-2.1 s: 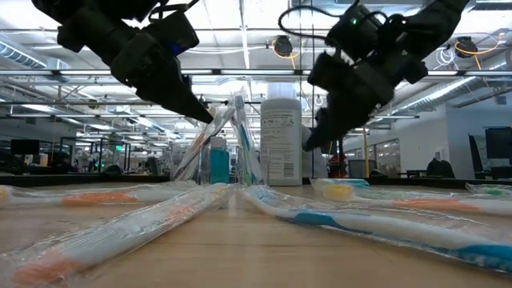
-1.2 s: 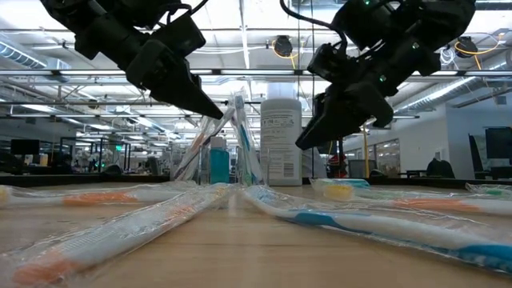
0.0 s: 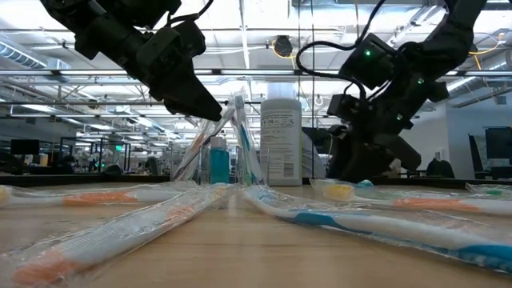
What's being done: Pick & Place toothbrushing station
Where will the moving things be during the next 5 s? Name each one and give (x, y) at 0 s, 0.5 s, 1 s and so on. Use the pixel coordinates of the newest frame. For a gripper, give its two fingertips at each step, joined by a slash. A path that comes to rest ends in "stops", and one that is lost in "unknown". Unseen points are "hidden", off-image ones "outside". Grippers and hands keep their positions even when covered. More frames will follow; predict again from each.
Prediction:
small blue mouthwash bottle: (350, 186) (314, 110) (281, 54) (263, 77) (246, 101) (239, 106) (239, 99) (235, 106) (226, 126) (222, 131) (223, 134)
robot's left gripper: (222, 117)/(222, 110) (221, 117)/(222, 109) (215, 69)/(212, 64) (205, 79)/(201, 78) (228, 85)/(223, 92) (231, 93)/(228, 98) (227, 97)/(223, 102) (230, 86)/(221, 95) (227, 126)/(216, 130) stops
robot's right gripper: (342, 180)/(334, 175) (324, 165)/(321, 163) (265, 32)/(267, 36) (219, 88)/(220, 93) (222, 84)/(221, 92) (224, 90)/(223, 97) (249, 80)/(247, 90) (318, 84)/(317, 90) (316, 69)/(313, 74) stops

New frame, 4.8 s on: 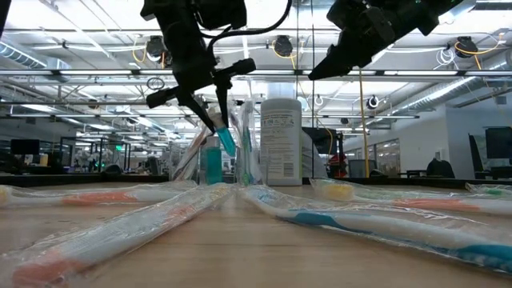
small blue mouthwash bottle: (223, 133) (225, 146) (228, 162) stops
wrapped orange toothbrush: (93, 195) (93, 195) (93, 195) (93, 195) (93, 195) (92, 196) (91, 196) (90, 197) (136, 135) (215, 58) (213, 67)
robot's left gripper: (228, 127)/(216, 131) (231, 126)/(219, 131) (234, 125)/(217, 134) (233, 97)/(226, 103) (138, 110)/(122, 100) (104, 156)/(82, 162) (78, 178)/(54, 185) (69, 213)/(47, 221) (116, 175)/(114, 175) (230, 24)/(230, 24) (225, 49)/(225, 49)
robot's right gripper: (317, 70)/(313, 74) (317, 70)/(313, 73) (317, 70)/(313, 73) (305, 55)/(303, 58) (307, 63)/(305, 66) (303, 55)/(301, 59) stops

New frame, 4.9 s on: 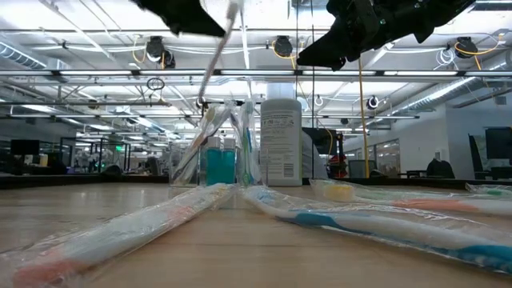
wrapped orange toothbrush: (216, 54) (202, 117) (194, 131) (189, 136) stops
robot's left gripper: (225, 32)/(225, 32) (210, 84)/(210, 84) (204, 100)/(205, 100) (193, 117)/(194, 116) (192, 118)/(192, 118) (187, 123)/(190, 123) (184, 125)/(190, 125) (181, 129)/(186, 129) (179, 133)/(183, 133) (172, 107)/(175, 105) (171, 118)/(174, 116)
robot's right gripper: (303, 54)/(301, 59) (303, 54)/(301, 59) (303, 54)/(301, 59) (303, 54)/(301, 59) (303, 54)/(301, 59) (303, 54)/(301, 59) (303, 54)/(301, 59) (303, 54)/(301, 59) (303, 54)/(301, 59) (305, 57)/(299, 53) (298, 27)/(294, 33)

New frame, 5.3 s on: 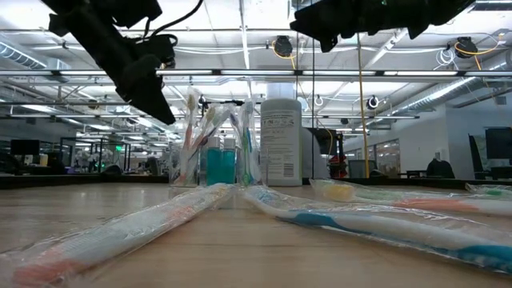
wrapped green toothbrush: (386, 194) (386, 194) (386, 194) (386, 194) (386, 194) (383, 193) (377, 193) (321, 137) (268, 105) (246, 126) (249, 138)
robot's left gripper: (173, 122)/(176, 121) (184, 112)/(186, 112) (198, 96)/(200, 97) stops
robot's right gripper: (296, 16)/(293, 24) (306, 38)/(303, 48) (314, 70)/(313, 75) (302, 67)/(301, 72) (342, 170)/(343, 170) (335, 168)/(340, 171) (343, 190)/(344, 190) (280, 67)/(280, 68) (252, 71)/(252, 71) (242, 98)/(242, 98) (252, 113)/(252, 113)

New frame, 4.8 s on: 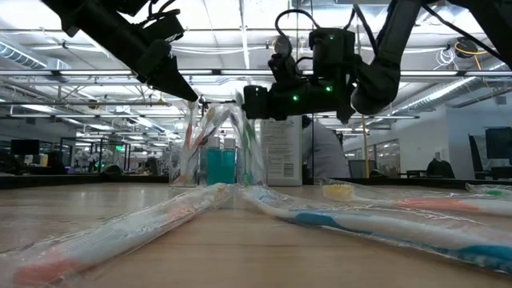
wrapped blue toothbrush: (376, 226) (376, 226) (376, 226) (376, 226) (376, 226) (376, 226) (376, 226) (376, 226) (376, 226) (376, 226) (371, 210)
robot's left gripper: (196, 98)/(198, 98) (197, 98)/(199, 97) (197, 98)/(199, 97) (197, 98)/(199, 97) (197, 98)/(199, 97) (197, 98)/(199, 97) (203, 89)/(206, 87) (218, 64)/(216, 46) (228, 132)/(231, 124) (275, 154)/(263, 150) (266, 205)/(256, 207)
robot's right gripper: (252, 108)/(252, 108) (253, 121)/(253, 121) (250, 122)/(256, 121) (248, 124)/(259, 122) (246, 118)/(258, 116) (249, 84)/(261, 81) (293, 90)/(300, 90) (306, 101)/(311, 99) (306, 99)/(309, 104) (341, 133)/(341, 140) (339, 131)/(339, 138)

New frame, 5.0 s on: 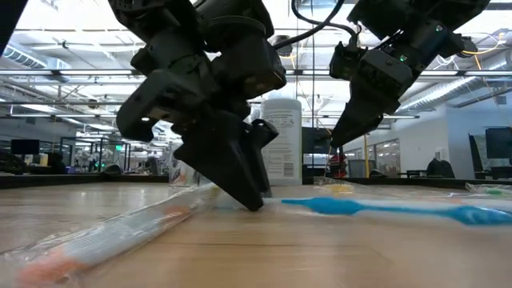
wrapped blue toothbrush: (371, 210) (281, 130) (198, 87) (185, 115) (194, 131) (202, 138) stops
wrapped orange toothbrush: (123, 234) (123, 234) (123, 234) (123, 234) (123, 234) (123, 234) (123, 234) (123, 234) (123, 234) (123, 234) (101, 229)
robot's left gripper: (266, 205)/(256, 207) (240, 111)/(237, 113) (190, 59)/(187, 61) (181, 76)/(178, 77) (197, 99)/(194, 100) (213, 112)/(204, 116) (220, 89)/(206, 101) (193, 41)/(190, 48) (151, 54)/(147, 52) stops
robot's right gripper: (339, 131)/(339, 138) (337, 129)/(337, 137) (332, 125)/(332, 133) (332, 125)/(330, 131) (318, 110)/(317, 119) (318, 111)/(317, 119) (316, 108)/(314, 116) (282, 64)/(280, 71) (257, 128)/(234, 130) (238, 183)/(215, 170) (240, 203)/(226, 195)

